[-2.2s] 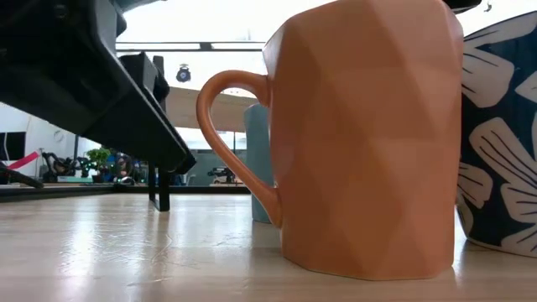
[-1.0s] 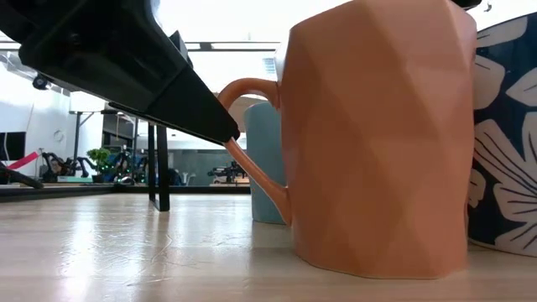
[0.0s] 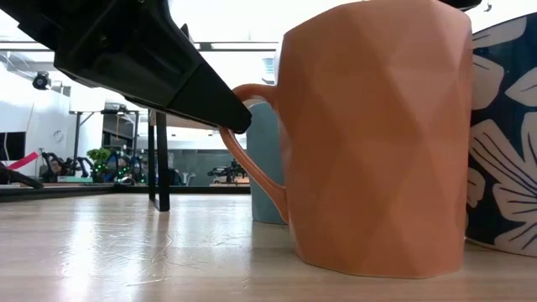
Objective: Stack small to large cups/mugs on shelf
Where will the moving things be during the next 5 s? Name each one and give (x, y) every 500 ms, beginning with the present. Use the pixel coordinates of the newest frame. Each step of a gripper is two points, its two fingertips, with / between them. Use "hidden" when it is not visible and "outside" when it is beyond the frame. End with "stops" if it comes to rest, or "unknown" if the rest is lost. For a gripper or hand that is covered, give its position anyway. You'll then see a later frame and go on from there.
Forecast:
orange faceted mug: (366, 138) (366, 138) (366, 138) (368, 138) (373, 133) (347, 91) (218, 0) (195, 0) (232, 0) (217, 40) (223, 109)
robot's left gripper: (244, 123)/(244, 120) (244, 122)/(245, 119) (244, 122)/(245, 119) (245, 124)/(245, 122) (250, 112)/(250, 111) (240, 57)/(240, 55) outside outside outside (221, 43)/(221, 43) (222, 128)/(222, 128)

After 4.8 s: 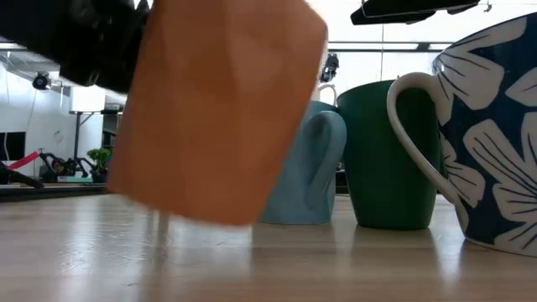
orange faceted mug: (214, 99) (236, 123) (238, 109) (239, 29) (239, 8) (259, 8) (265, 41) (263, 71) (253, 84) (250, 89) (252, 91)
robot's left gripper: (217, 96)/(218, 96) (225, 143)/(226, 143) (228, 139)/(228, 139) (242, 53)/(242, 53) outside (241, 15)/(241, 15) (246, 51)/(246, 51) (237, 68)/(238, 68) (227, 82)/(227, 82) (224, 86)/(224, 86) (228, 90)/(228, 90)

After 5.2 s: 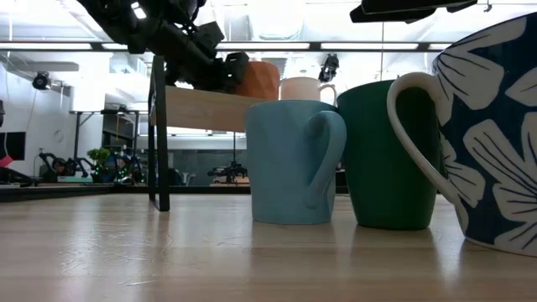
robot's left gripper: (228, 92)/(229, 92) (228, 93)/(228, 93) (229, 92)/(229, 92) (231, 94)/(231, 94) (234, 97)/(234, 97) (231, 100)/(238, 100) (231, 102)/(238, 103) (220, 94)/(227, 93) (216, 68)/(216, 62) (197, 70)/(190, 62) (179, 106)/(167, 104)
robot's right gripper: (353, 25)/(343, 31) (352, 25)/(343, 30) (352, 25)/(343, 30) (352, 24)/(343, 30) (352, 24)/(343, 30) (352, 24)/(343, 30) (352, 24)/(343, 30) (350, 20)/(342, 30) (420, 15)/(390, 40) outside/(509, 2) outside

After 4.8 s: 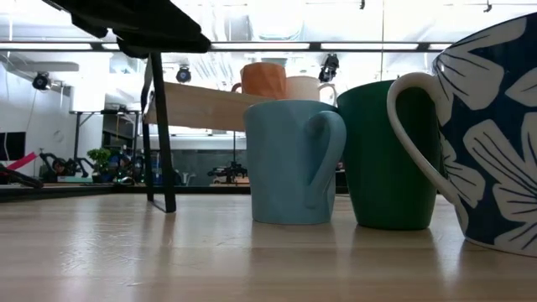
navy mug with white flowers: (508, 136) (508, 136) (508, 136) (513, 132) (503, 132) (495, 134) (494, 134) (493, 134) (506, 138) (514, 143) (523, 147)
robot's left gripper: (197, 81)/(188, 75) (173, 88)/(162, 84) (117, 43)/(92, 29) (106, 27)/(84, 11) (103, 38)/(81, 21) (105, 26)/(82, 6) (105, 23)/(81, 1) (106, 28)/(84, 6) (108, 36)/(85, 14) stops
robot's right gripper: outside outside outside outside outside outside outside outside outside (199, 72)/(201, 73) (262, 118)/(264, 119)

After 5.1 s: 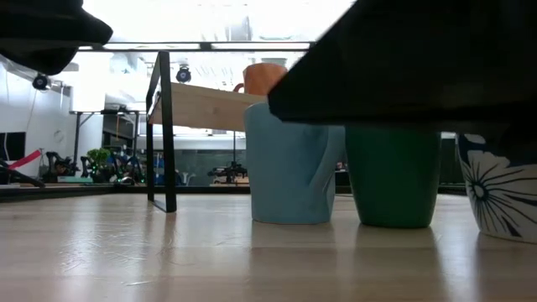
dark green cup: (393, 154) (393, 154) (393, 154) (387, 156) (379, 158) stops
robot's left gripper: (108, 35)/(86, 13) (111, 35)/(90, 14) (111, 38)/(90, 18) (110, 47)/(88, 29) (111, 57)/(89, 40) (111, 57)/(89, 41) (110, 54)/(87, 35) (103, 51)/(78, 32) stops
robot's right gripper: (271, 131)/(272, 131) (305, 178)/(311, 178) (282, 171)/(311, 171) (271, 169)/(299, 168) (267, 163)/(288, 161) (282, 162)/(288, 162) (306, 171)/(326, 166) (311, 173)/(335, 169) (321, 169)/(342, 165) (305, 159)/(327, 155) (312, 150)/(316, 149)

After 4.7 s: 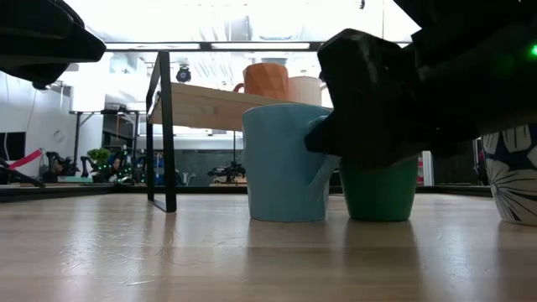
light blue mug: (290, 162) (288, 159) hidden hidden (257, 0) (247, 7) (238, 35) (233, 49) (230, 63) (223, 79) (220, 83)
robot's left gripper: (102, 50)/(76, 31) (101, 51)/(76, 31) (98, 51)/(70, 31) (96, 51)/(68, 30) (95, 52)/(67, 32) (95, 52)/(67, 32) (95, 59)/(66, 41) (94, 60)/(65, 42) (94, 60)/(65, 41) (93, 59)/(64, 41) (90, 59)/(61, 39)
robot's right gripper: (302, 153)/(324, 148) (313, 150)/(317, 149) (277, 22)/(283, 25) outside outside outside (244, 14)/(248, 15) (236, 31)/(240, 31) (234, 42)/(237, 43) (223, 60)/(227, 61) (224, 65)/(228, 66)

